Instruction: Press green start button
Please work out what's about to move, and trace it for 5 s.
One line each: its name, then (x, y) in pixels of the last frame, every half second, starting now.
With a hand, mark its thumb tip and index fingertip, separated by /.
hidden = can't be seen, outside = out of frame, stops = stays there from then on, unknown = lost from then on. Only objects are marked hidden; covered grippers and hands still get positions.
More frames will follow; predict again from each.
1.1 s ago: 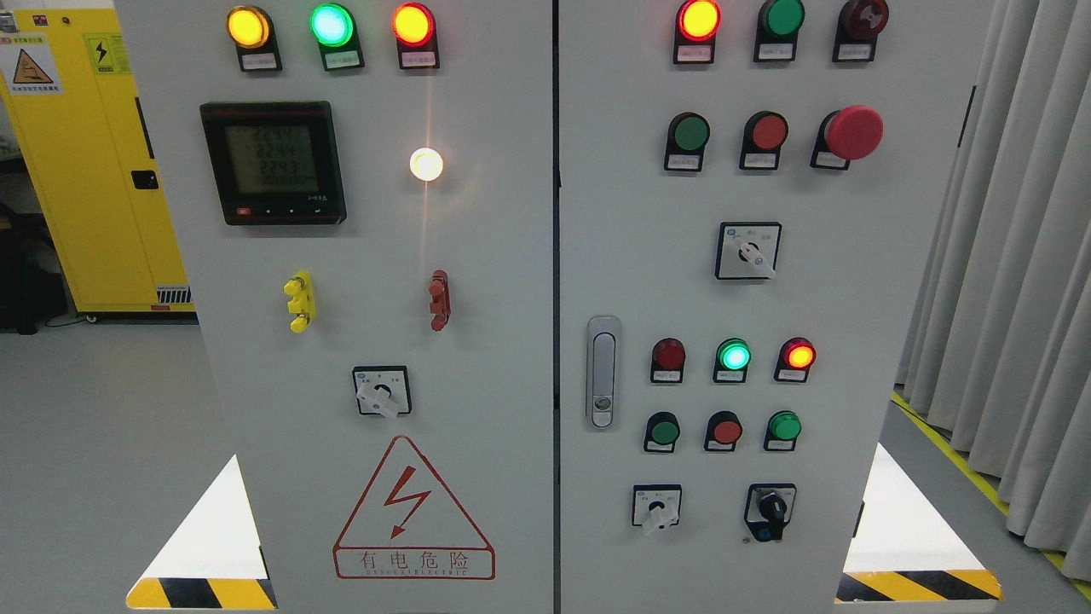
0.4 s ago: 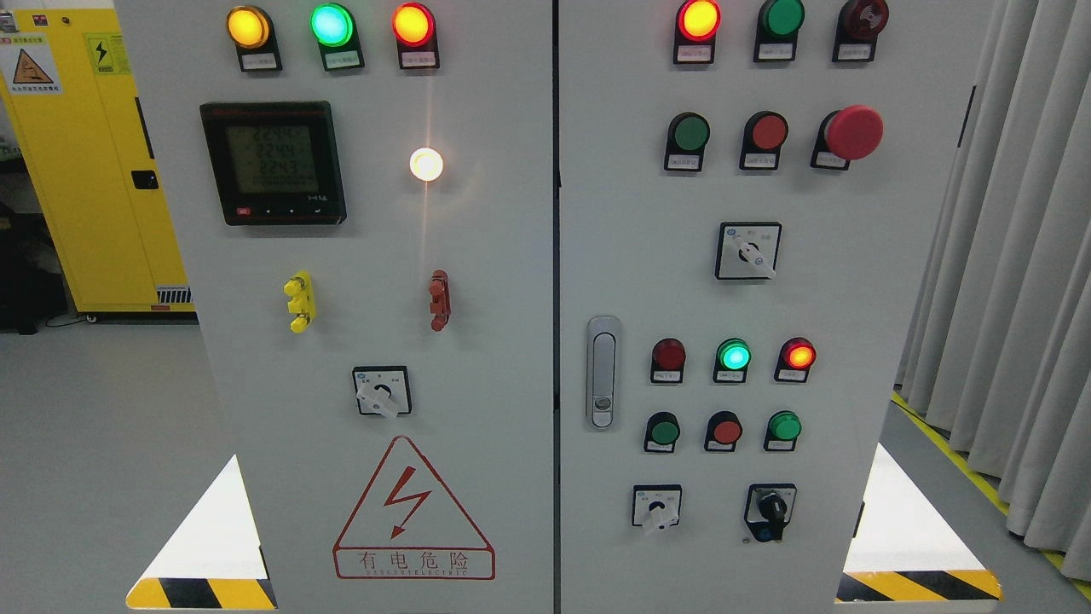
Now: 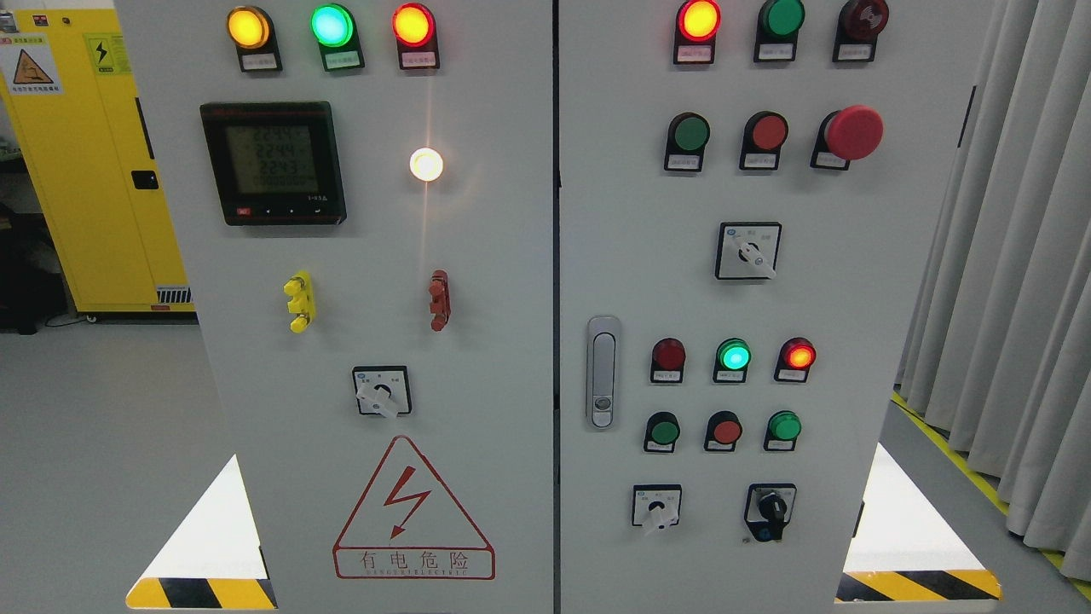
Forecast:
right hand: outside outside outside outside outside (687, 612)/(685, 525) (681, 602)/(678, 505) (669, 582)/(665, 468) (665, 568)/(661, 452) (663, 557)/(660, 444) (663, 549)/(658, 438)

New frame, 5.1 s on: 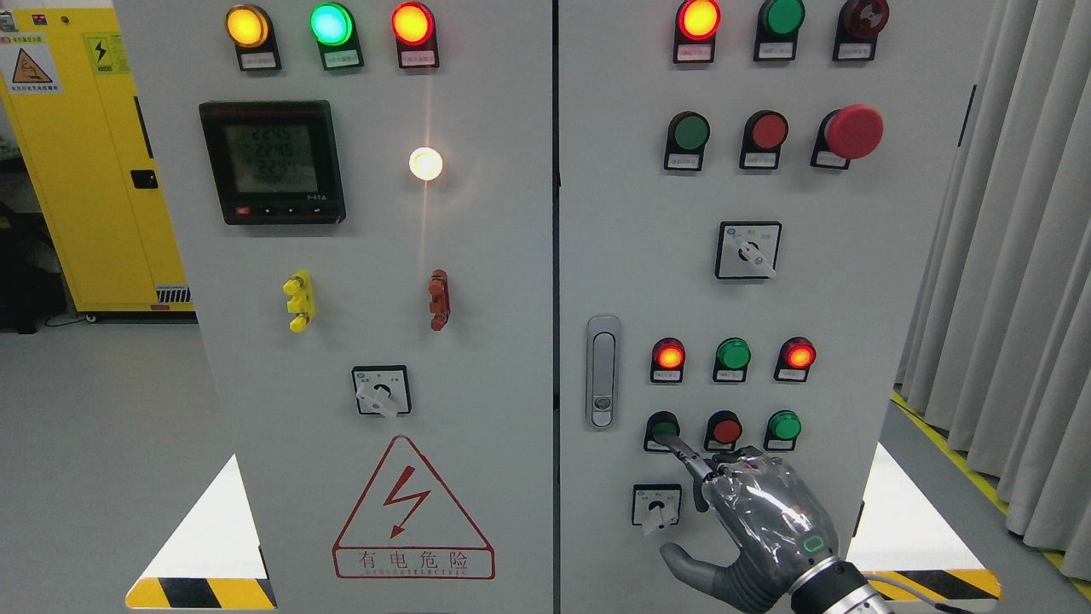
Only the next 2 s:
right hand: (663, 548)/(658, 437) (672, 544)/(666, 433) (677, 545)/(672, 436) (672, 561)/(679, 440) (663, 583)/(680, 449)

